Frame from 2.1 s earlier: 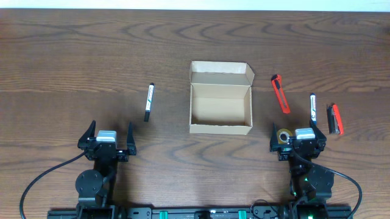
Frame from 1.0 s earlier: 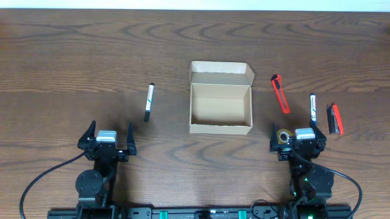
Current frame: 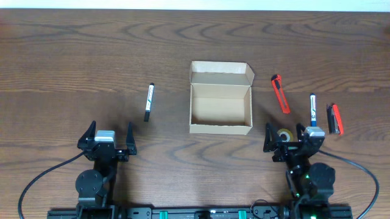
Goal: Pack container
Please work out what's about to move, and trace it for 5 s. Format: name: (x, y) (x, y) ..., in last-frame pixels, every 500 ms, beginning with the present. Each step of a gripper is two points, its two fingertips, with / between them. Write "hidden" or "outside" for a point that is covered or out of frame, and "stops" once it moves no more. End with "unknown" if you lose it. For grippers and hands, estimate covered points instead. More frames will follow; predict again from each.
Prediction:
yellow tape roll: (284, 137) (284, 137) (284, 137) (284, 137) (284, 137) (283, 136) (284, 140) (279, 146) stops
robot's right gripper: (269, 124)/(297, 124) (286, 116)/(319, 120) (298, 100)/(332, 106) (280, 123)/(308, 133) (281, 131)/(306, 144) (282, 131)/(304, 145) (284, 132)/(303, 144) (285, 134)/(302, 144) (283, 133)/(302, 144) (286, 134)/(308, 146) (284, 139)/(304, 152)

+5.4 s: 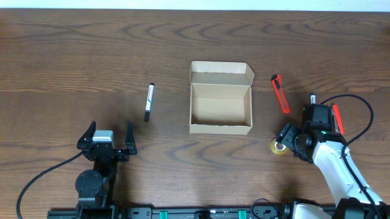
yellow tape roll: (279, 146) (277, 152) (275, 157) (274, 158) (274, 158) (274, 158) hidden (274, 158) (274, 158) (274, 158) (270, 155)
robot's right gripper: (283, 137)/(303, 150) (284, 135)/(301, 146) (283, 139)/(300, 151) (281, 141)/(300, 153) (273, 141)/(296, 150) (272, 148)/(295, 157) (264, 155)/(286, 164) (259, 150)/(279, 159) (254, 152)/(275, 161) (253, 148)/(273, 157) (261, 152)/(263, 153)

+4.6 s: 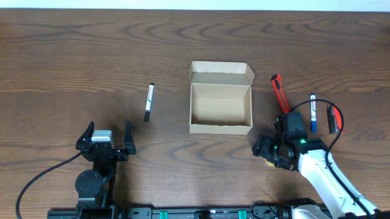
yellow tape roll: (274, 158) (269, 155) (267, 120) (260, 82) (224, 106) (218, 111) hidden hidden (214, 119) stops
robot's right gripper: (254, 149)/(272, 157) (262, 152)/(263, 153) (262, 134)/(262, 134) (257, 75)/(257, 75) (219, 113)/(219, 113) (216, 118)/(216, 118) (212, 124)/(213, 121) (211, 119)/(215, 110) (244, 60)/(273, 50) (276, 62)/(305, 60) (269, 88)/(293, 84)

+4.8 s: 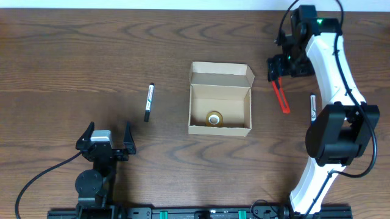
red utility knife: (280, 94) (280, 94) (280, 94) (280, 94) (280, 94) (268, 94) (244, 92) (220, 90) (217, 101) (218, 113) (218, 113)
robot's right gripper: (271, 79)/(296, 75) (271, 98)/(295, 95) (269, 103)/(291, 100) (271, 102)/(288, 100) (269, 103)/(288, 101) (277, 102)/(278, 101) (273, 93)/(275, 92) (227, 88)/(228, 86) (229, 101)/(230, 99) (226, 117)/(226, 116) (224, 120)/(226, 113)

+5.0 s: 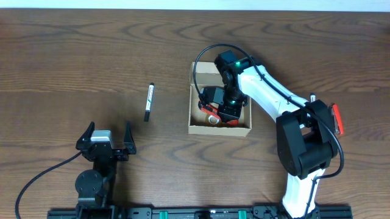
blue-capped white marker: (313, 113) (313, 113) (313, 113) (313, 113) (313, 113) (313, 113) (310, 113) (303, 111) (291, 54) (252, 77) (220, 99)
robot's right gripper: (224, 120)/(226, 113) (223, 83)/(228, 75) (322, 73)/(345, 78) (316, 99)/(336, 105) (305, 111)/(323, 116) (304, 108)/(321, 111) (303, 112)/(312, 113) (307, 111)/(307, 111) (291, 55)/(291, 55) (228, 76)/(228, 76) (219, 98)/(219, 98)

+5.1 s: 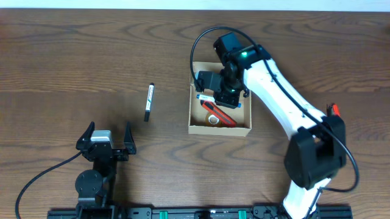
red utility knife: (218, 111) (218, 111) (219, 111) (219, 110) (219, 106) (218, 103) stops
robot's right gripper: (218, 101)/(218, 101) (217, 111)/(217, 111) (216, 111)/(216, 111) (218, 112)/(219, 106) (222, 73)/(228, 53) (301, 35)/(331, 35) (371, 91)/outside (326, 106)/(348, 108) (325, 107)/(347, 107) (330, 111)/(351, 111) (323, 118)/(342, 119)

